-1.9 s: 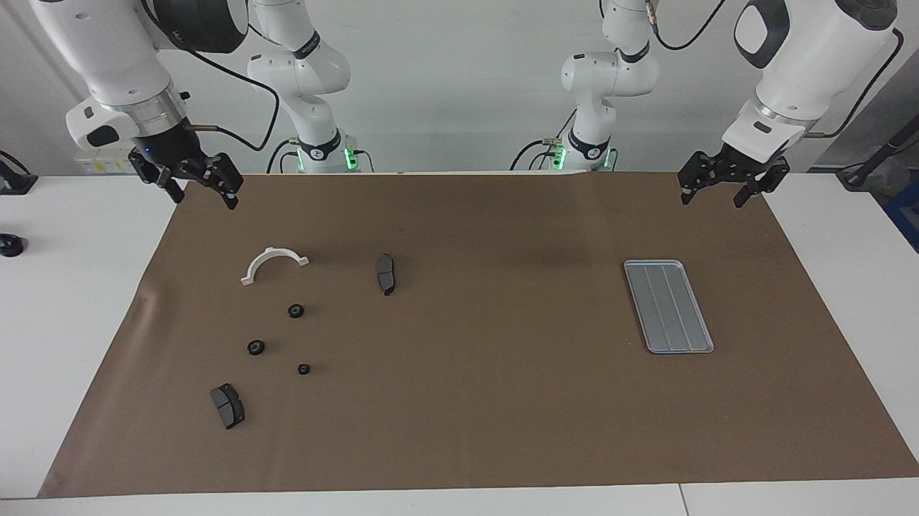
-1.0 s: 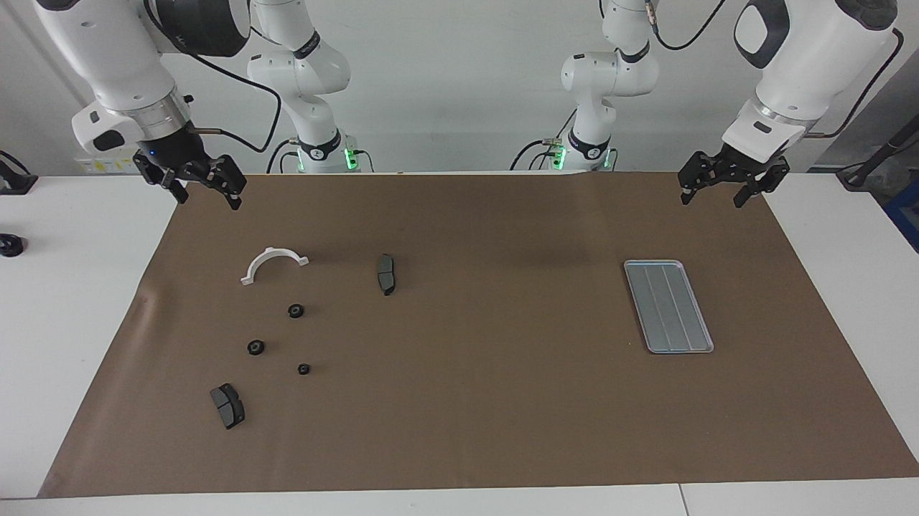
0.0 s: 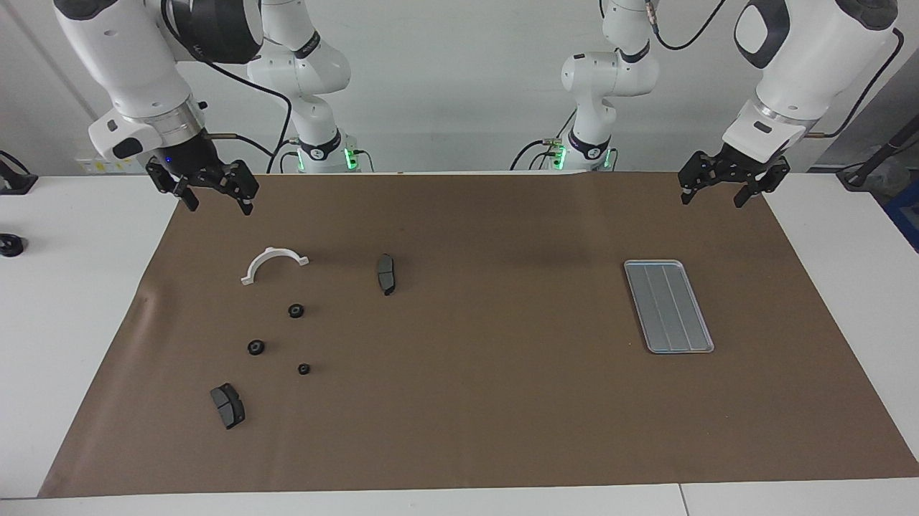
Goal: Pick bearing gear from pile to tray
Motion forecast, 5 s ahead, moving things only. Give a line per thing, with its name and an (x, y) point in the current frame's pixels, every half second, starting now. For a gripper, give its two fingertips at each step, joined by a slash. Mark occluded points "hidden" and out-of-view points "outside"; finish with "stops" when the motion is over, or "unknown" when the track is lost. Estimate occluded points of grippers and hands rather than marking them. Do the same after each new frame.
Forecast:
robot's right gripper: (196, 207)/(247, 211) (196, 209)/(246, 213) (196, 210)/(246, 214) (198, 218)/(247, 222) (203, 241)/(251, 245) (223, 290)/(267, 293) (221, 333)/(264, 333) (232, 347)/(273, 347) (238, 349)/(270, 350) (245, 353)/(261, 352) (246, 346)/(262, 345)

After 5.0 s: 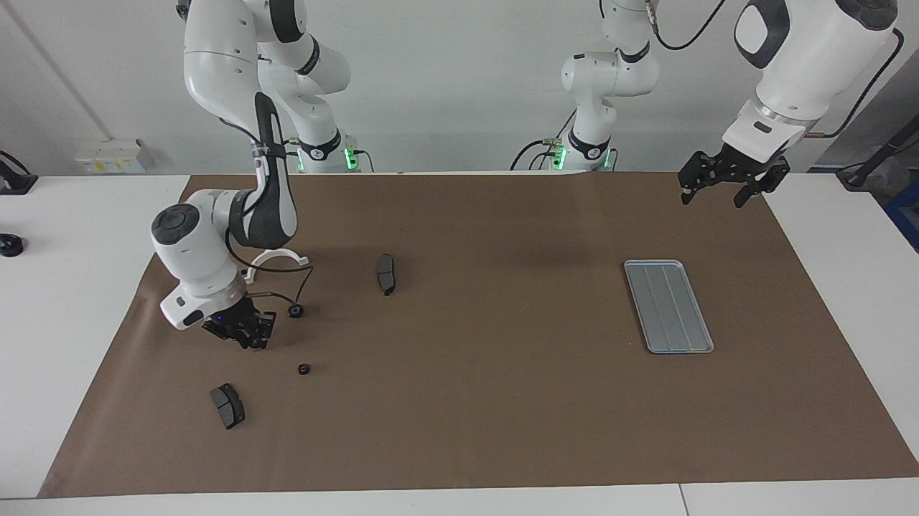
black bearing gear: (254, 341) (349, 313) (438, 294) (486, 298) stops
robot's left gripper: (689, 200)/(738, 202) (689, 200)/(738, 202) (689, 200)/(738, 202) (689, 200)/(738, 202) (688, 199)/(737, 201) (677, 203)/(727, 206) (583, 237)/(630, 243) (512, 269)/(555, 274) (479, 298)/(518, 301) (468, 305)/(506, 308) (473, 305)/(504, 307)
robot's right gripper: (246, 345)/(262, 345) (310, 320)/(326, 320) (438, 295)/(453, 295) (479, 302)/(494, 303) (480, 306)/(499, 306) (420, 321)/(462, 324) (304, 327)/(351, 322) (272, 318)/(312, 304) (277, 314)/(315, 298) (281, 311)/(305, 302) (288, 309)/(299, 305)

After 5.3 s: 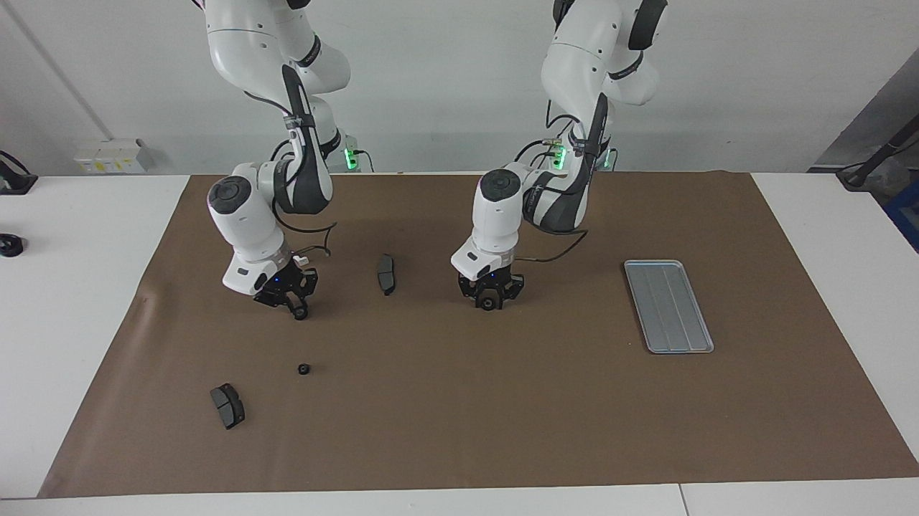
black bearing gear: (488, 304) (510, 308) (581, 306) (657, 311) (668, 312) (663, 309) stops
black bearing gear: (300, 314) (303, 308) (344, 292) (432, 291) (475, 301) (490, 307) stops
robot's left gripper: (477, 307)/(499, 308) (497, 313)/(511, 312) (602, 309)/(617, 307) (668, 319)/(683, 317) (665, 315)/(680, 314) (657, 311)/(672, 310) (645, 308)/(679, 306) (580, 303)/(614, 303) (505, 304)/(537, 302) (484, 314)/(512, 312) (477, 311)/(505, 310)
robot's right gripper: (293, 309)/(304, 306) (293, 302)/(305, 300) (356, 283)/(368, 283) (458, 289)/(469, 289) (487, 300)/(497, 301) (460, 311)/(494, 312) (355, 319)/(401, 320) (277, 331)/(325, 331) (283, 364)/(325, 363) (293, 368)/(317, 366) (291, 370)/(315, 369)

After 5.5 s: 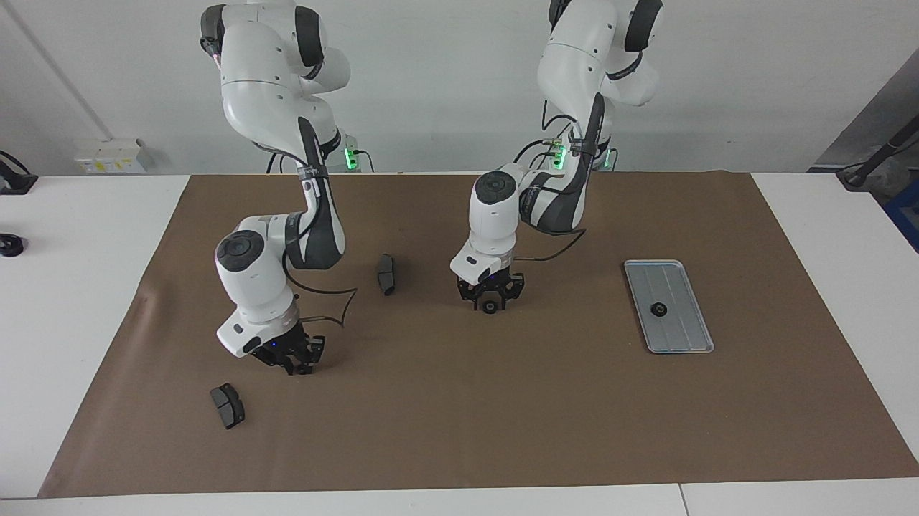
black bearing gear: (490, 307) (496, 308) (539, 303) (617, 288) (676, 287) (678, 285) (673, 286) stops
small black bearing gear: (303, 368) (300, 369) (315, 350) (372, 305) (457, 289) (482, 291) (484, 306) stops
robot's left gripper: (475, 309)/(501, 308) (488, 312)/(502, 311) (549, 302)/(563, 301) (623, 291)/(638, 289) (675, 289)/(689, 287) (670, 287)/(683, 286) (670, 289)/(684, 287) (660, 288)/(694, 285) (622, 284)/(661, 282) (544, 283)/(585, 282) (486, 310)/(522, 308)
robot's right gripper: (290, 372)/(309, 371) (294, 372)/(305, 371) (301, 342)/(313, 342) (383, 301)/(394, 301) (452, 290)/(463, 291) (482, 301)/(492, 302) (471, 306)/(492, 309) (414, 319)/(455, 325) (293, 303)/(339, 310) (190, 234)/(241, 240) (193, 202)/(243, 207)

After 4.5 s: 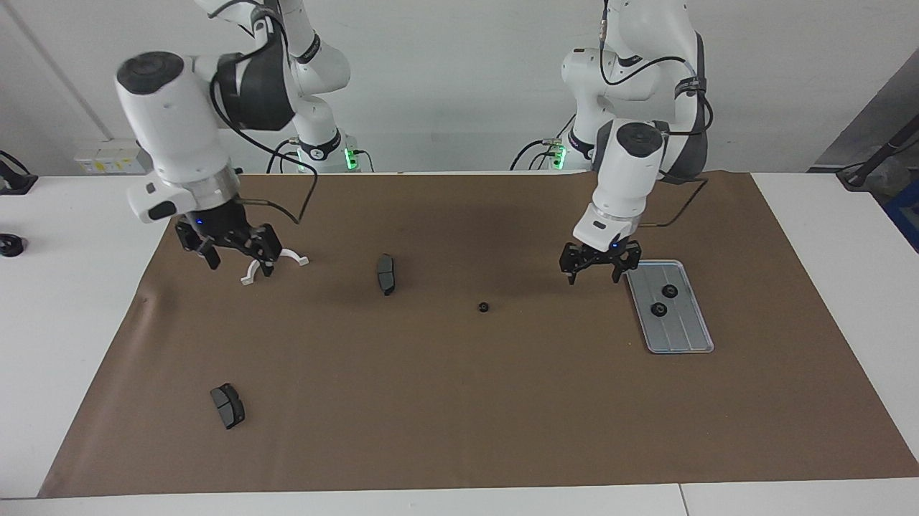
small black bearing gear: (484, 307) (484, 307) (484, 307) (484, 307) (490, 308) (513, 305) (562, 299) (642, 290) (649, 285) stops
robot's left gripper: (549, 283)/(589, 281) (488, 309)/(525, 307) (471, 310)/(504, 309) (474, 311)/(502, 310) (482, 311)/(492, 311) (512, 308)/(522, 307) (597, 295)/(608, 295) (648, 292)/(658, 291) (652, 288)/(661, 287) (645, 284)/(675, 281) (669, 259)/(714, 258)
robot's right gripper: (193, 239)/(244, 245) (191, 202)/(242, 207) (197, 201)/(247, 207) (198, 202)/(247, 207) (200, 198)/(249, 204) stops

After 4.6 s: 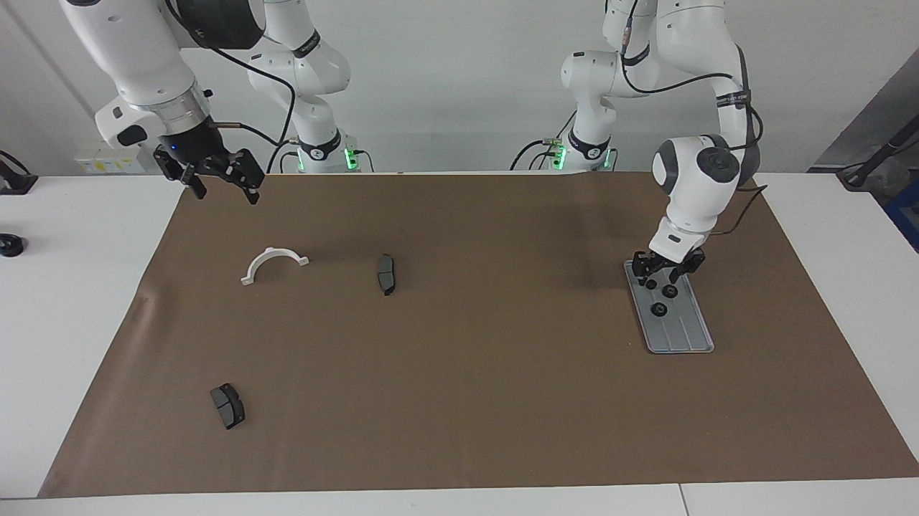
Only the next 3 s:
robot's left gripper: (648, 280)/(685, 278) (677, 250)/(724, 249) (729, 213)/(780, 214) (725, 208)/(776, 209) (707, 200)/(758, 203) (698, 195)/(748, 198) (702, 195)/(752, 197)

